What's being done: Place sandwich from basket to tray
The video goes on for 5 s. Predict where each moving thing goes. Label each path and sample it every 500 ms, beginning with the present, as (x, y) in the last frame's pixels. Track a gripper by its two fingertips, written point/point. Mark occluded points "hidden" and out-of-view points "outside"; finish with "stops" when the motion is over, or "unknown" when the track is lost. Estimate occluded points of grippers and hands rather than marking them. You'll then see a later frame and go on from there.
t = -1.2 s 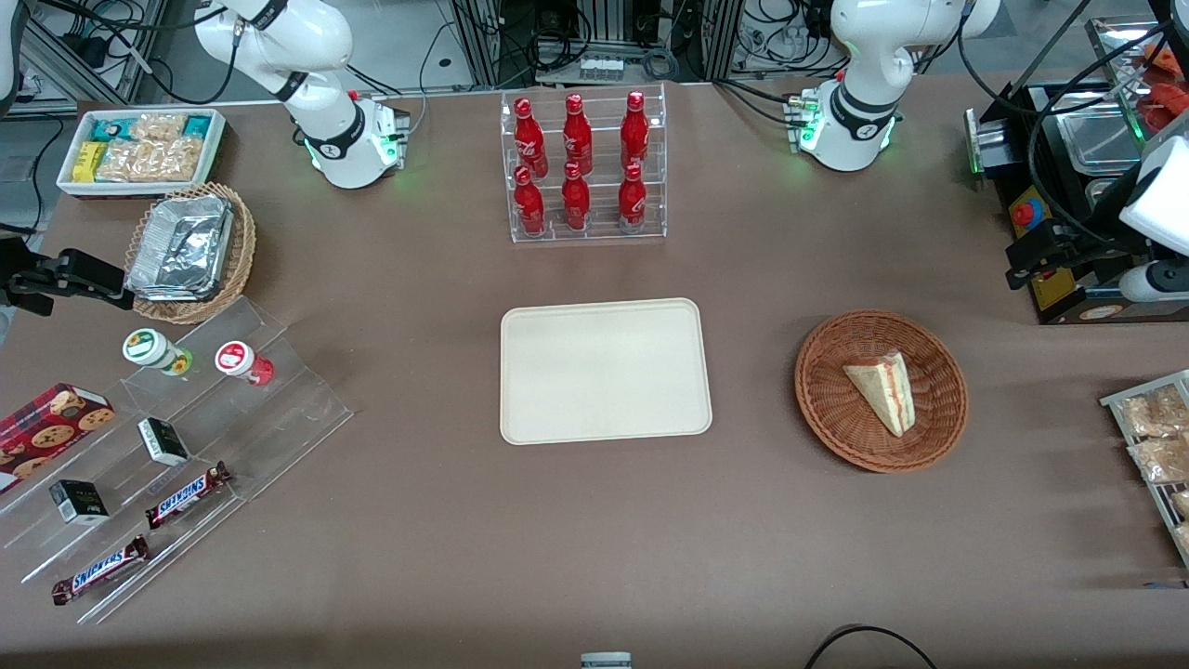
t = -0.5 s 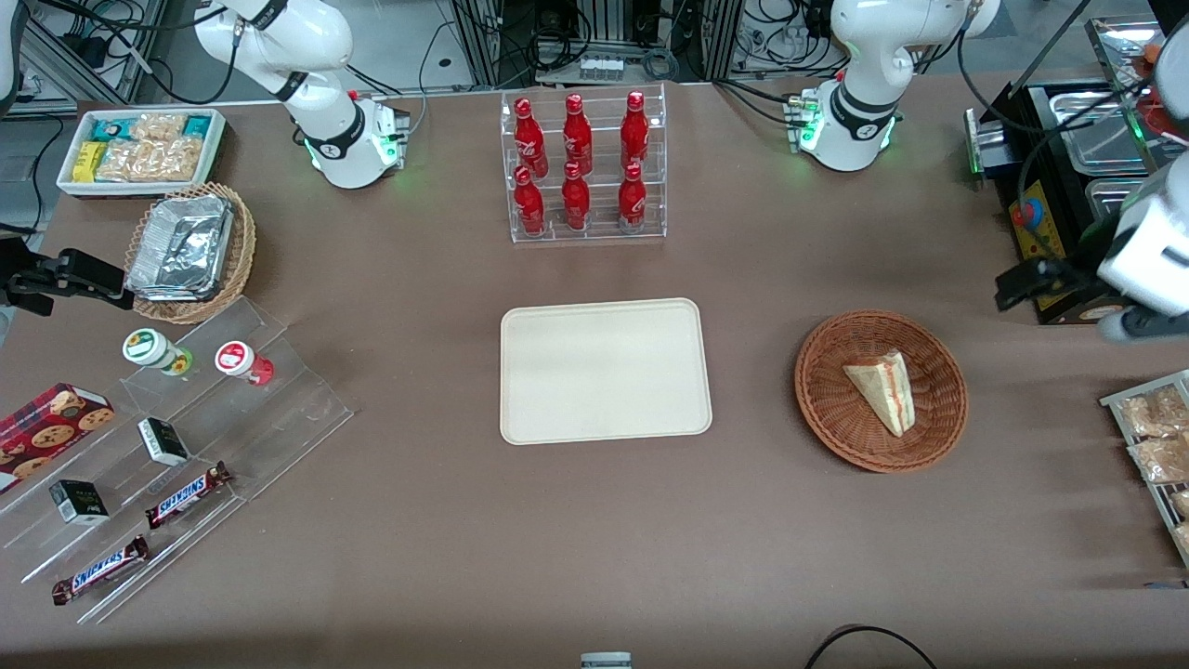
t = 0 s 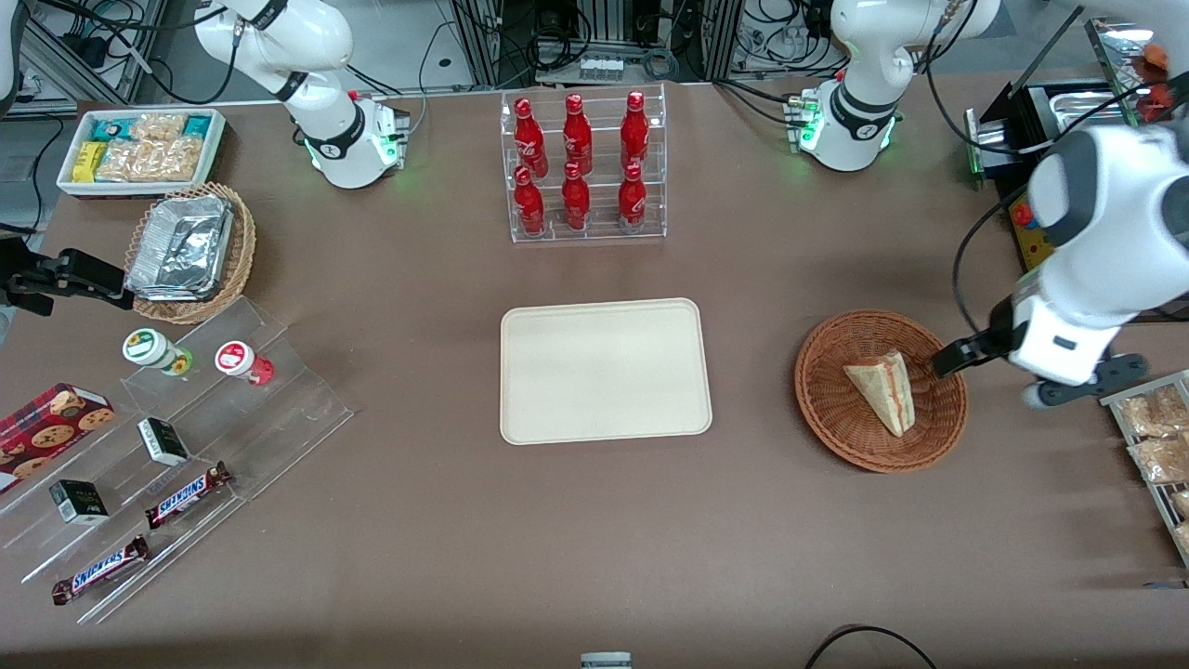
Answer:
wrapped triangular sandwich: (884, 390) (884, 390) (884, 390) (884, 390) (889, 390) (887, 388) (819, 390) (718, 392) (665, 384) (611, 376) (604, 375)
gripper: (942, 371)/(999, 351) (892, 381)/(938, 360) (878, 375)/(923, 354) (862, 382)/(905, 362) (868, 381)/(893, 370) (895, 367)/(907, 362) (823, 368)/(832, 366) (697, 362)/(706, 362) (626, 361)/(634, 360) (604, 354)/(613, 354) (599, 351)/(609, 351)

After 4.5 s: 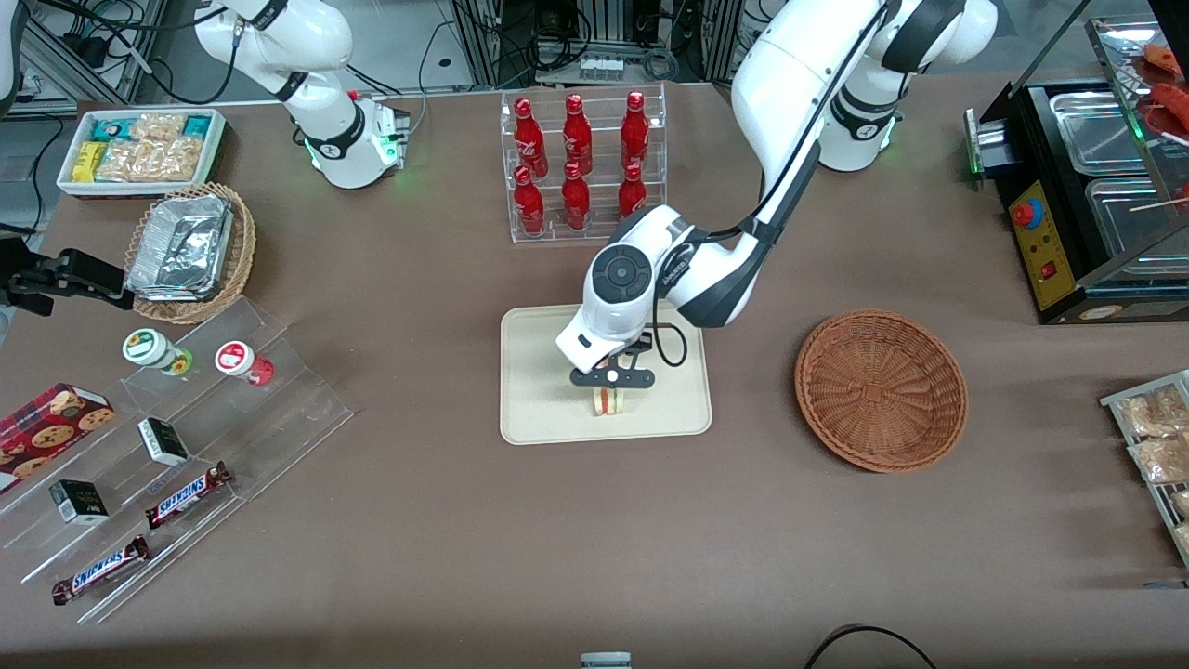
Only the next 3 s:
gripper: (604, 355)/(612, 355) (598, 351)/(611, 351) (590, 347)/(639, 347) (670, 334)/(732, 325) (784, 336)/(850, 322) (893, 312)/(966, 303) (951, 269)/(1025, 263)

